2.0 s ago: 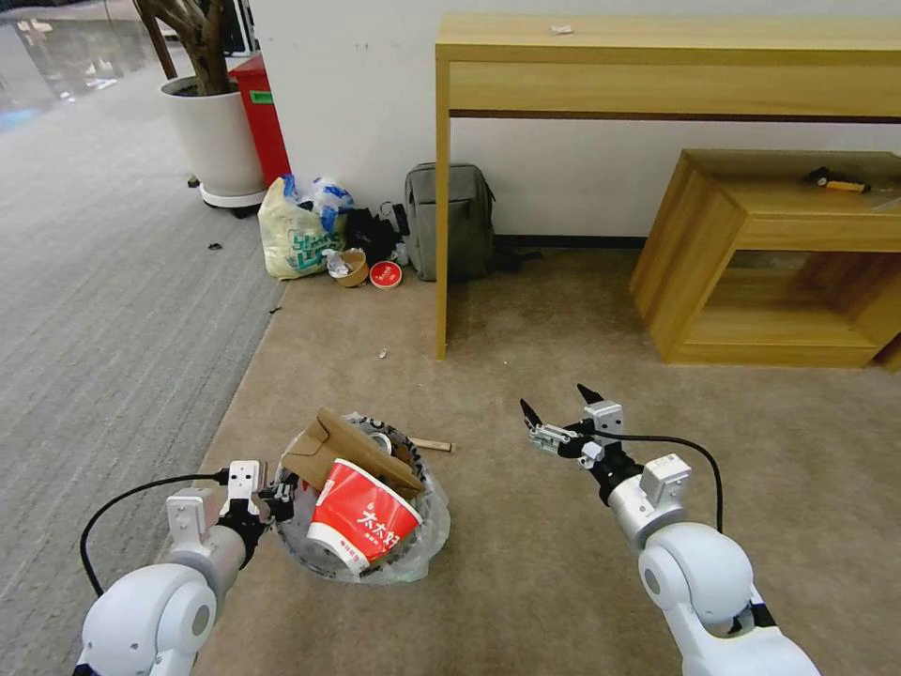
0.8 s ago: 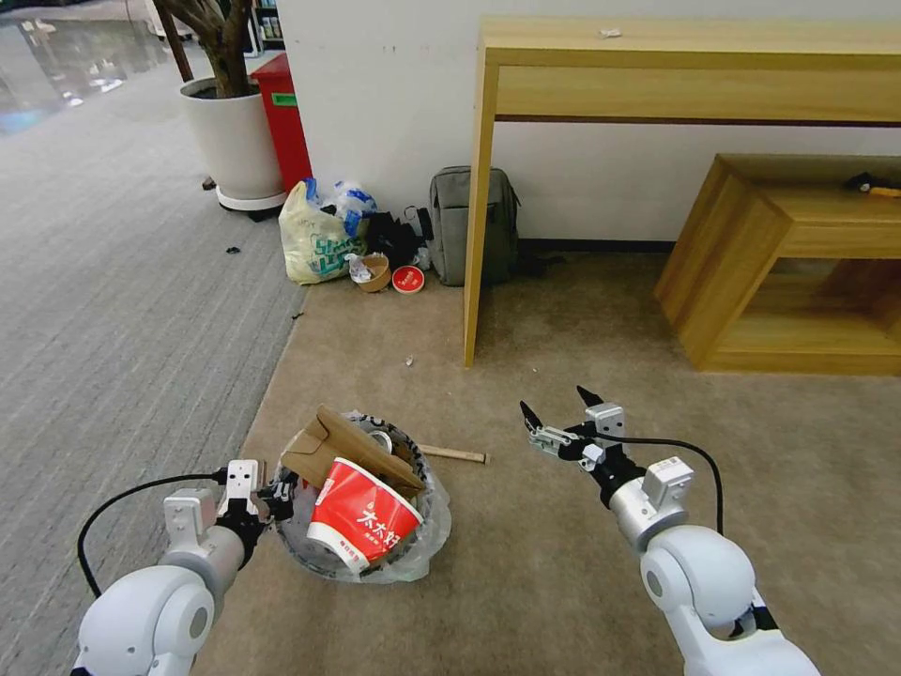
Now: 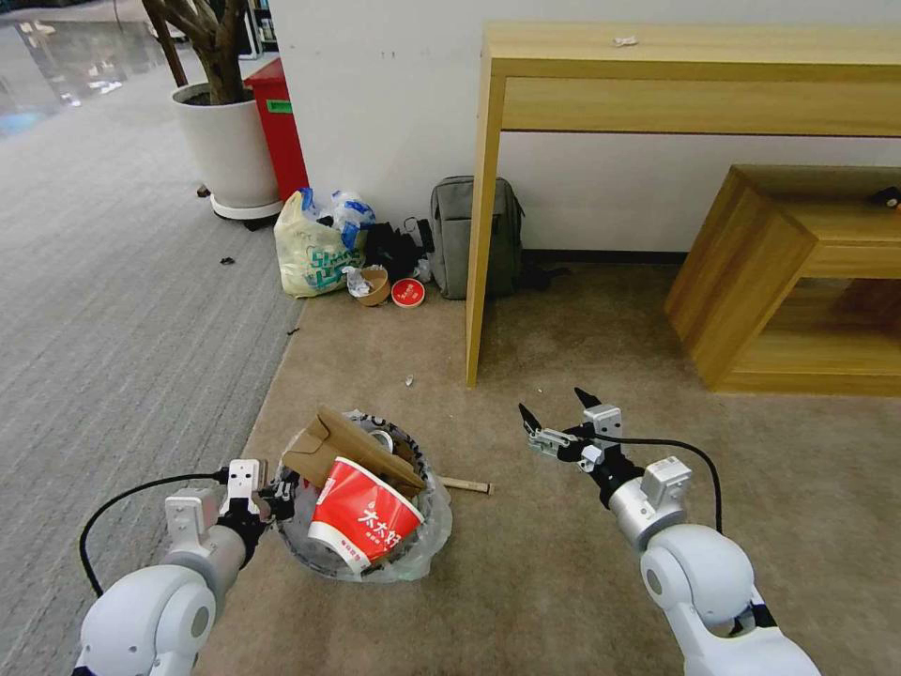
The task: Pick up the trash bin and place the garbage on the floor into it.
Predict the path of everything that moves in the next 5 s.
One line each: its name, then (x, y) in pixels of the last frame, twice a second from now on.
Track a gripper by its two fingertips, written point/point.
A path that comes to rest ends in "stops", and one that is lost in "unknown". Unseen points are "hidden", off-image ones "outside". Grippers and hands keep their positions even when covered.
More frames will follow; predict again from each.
black trash bin with plastic liner: (363, 499) (359, 496) (354, 493) (350, 489) stops
flat wooden stick: (442, 480) (439, 500) (439, 500) (439, 500) (439, 500) (439, 500) (439, 500) (439, 500) (439, 500) (438, 493) (446, 456)
robot's left gripper: (299, 472)/(299, 472) (294, 473)/(294, 473) (281, 471)/(282, 471) stops
robot's right gripper: (577, 391)/(521, 407) (581, 400)/(527, 418) (550, 431)/(520, 469) (518, 477)/(500, 518) (479, 476)/(460, 513) (478, 489)/(457, 523) (473, 494)/(455, 527) (478, 496)/(463, 522) (478, 499)/(467, 517) (478, 506)/(475, 510) (480, 486)/(480, 487)

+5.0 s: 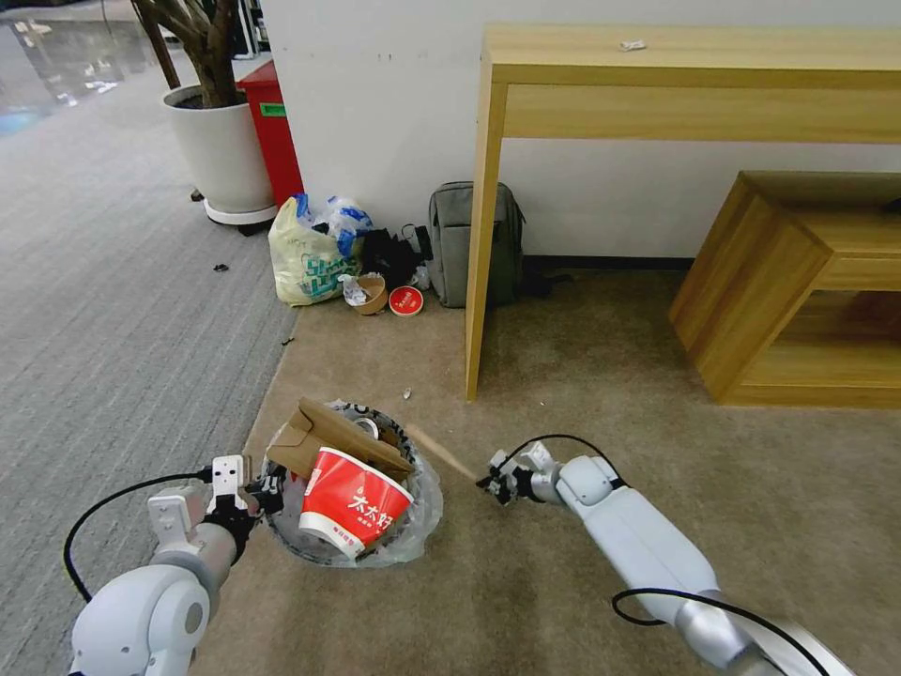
black trash bin with plastic liner: (353, 484) (356, 489) (363, 496) (365, 496) (367, 497) (369, 497) (370, 497) (371, 497) (369, 497) (364, 496) (360, 494)
flat wooden stick: (446, 456) (445, 368) (386, 338) (372, 373) (359, 408) (348, 438) (352, 444) (358, 455) (361, 462) stops
robot's left gripper: (285, 467)/(286, 467) (291, 469)/(291, 469) (302, 472)/(302, 472) (306, 474)/(306, 474) (306, 473)/(306, 473) (308, 473)/(308, 473) (309, 471)/(309, 471) (308, 470)/(309, 470) (311, 470)/(311, 470) (305, 470)/(305, 470) (296, 472)/(296, 472)
robot's right gripper: (480, 486)/(480, 487) (479, 412)/(479, 412) (438, 389)/(438, 390) (409, 452)/(409, 453) (416, 469)/(416, 470) (414, 475)/(414, 475) (418, 485)/(418, 485) (418, 488)/(417, 490) (429, 458)/(414, 486) (475, 380)/(436, 416) (576, 345)/(520, 370)

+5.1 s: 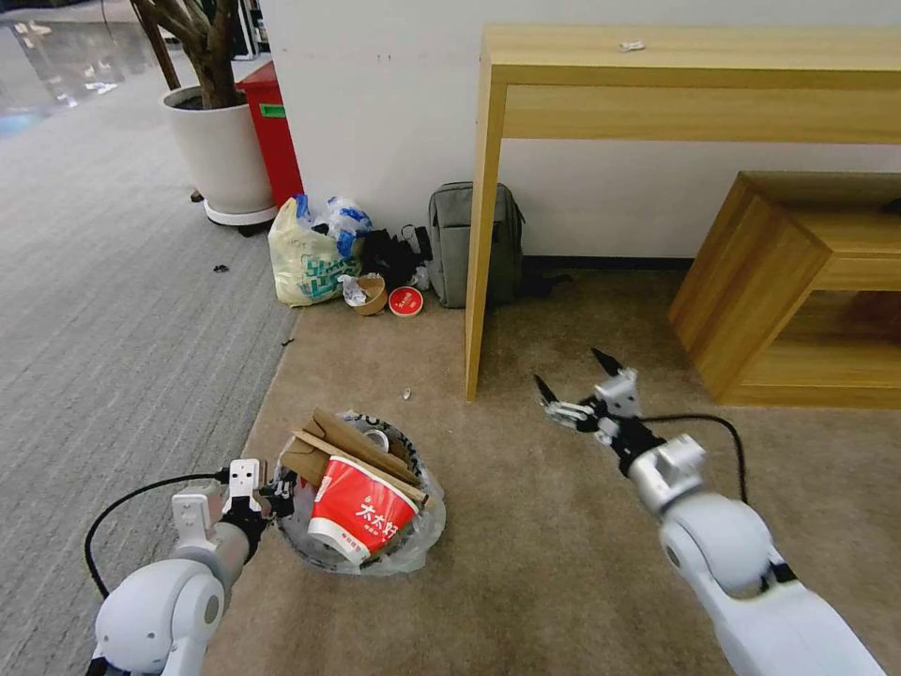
black trash bin with plastic liner: (359, 494) (348, 488) (339, 472) (331, 465) (329, 467) (329, 468) (326, 469) stops
flat wooden stick: (359, 466) (348, 459) (338, 442) (329, 433) (327, 435) (325, 431) (317, 424) (307, 418) stops
robot's left gripper: (296, 472)/(296, 472) (289, 475)/(289, 475) (279, 457)/(280, 457) (270, 444)/(270, 444) (272, 454)/(272, 454) (272, 453)/(273, 453) (257, 454)/(286, 451) (237, 457)/(291, 452) (221, 461)/(276, 453) (202, 458)/(258, 444) (190, 433)/(254, 422)
robot's right gripper: (592, 350)/(535, 377) (628, 383)/(565, 405) (625, 394)/(563, 419) (611, 398)/(550, 422) (606, 397)/(546, 421) (596, 401)/(537, 425) (594, 402)/(536, 426) (592, 405)/(534, 429) (590, 405)/(532, 427) (601, 391)/(541, 410) (659, 403)/(588, 413)

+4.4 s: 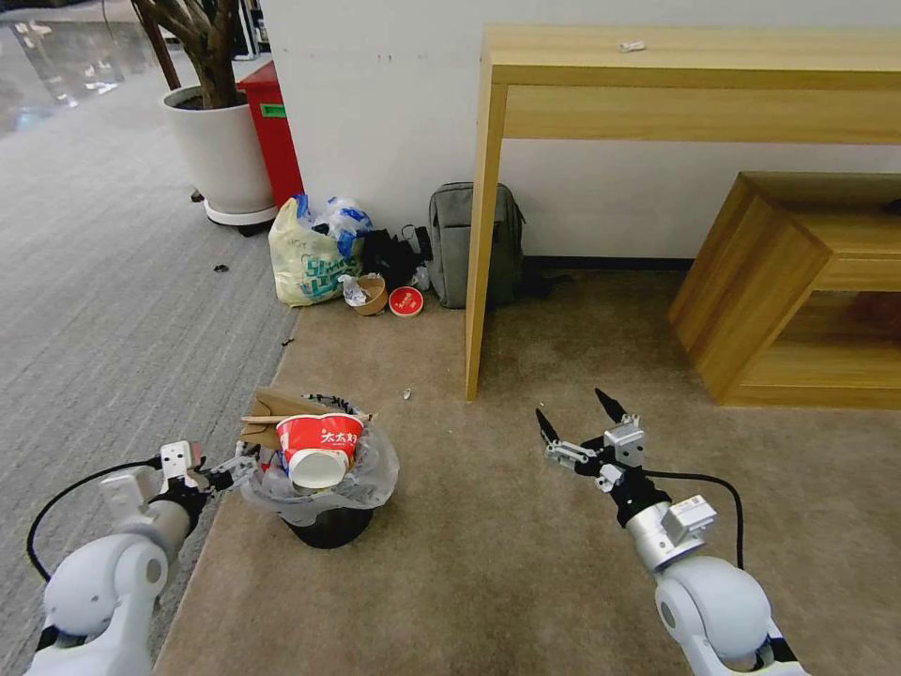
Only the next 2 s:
robot's left gripper: (207, 463)/(263, 450) (183, 429)/(246, 418) (196, 439)/(263, 432) stops
robot's right gripper: (596, 394)/(537, 414) (645, 395)/(576, 407) (680, 429)/(603, 440) (683, 436)/(603, 446) (683, 436)/(603, 446)

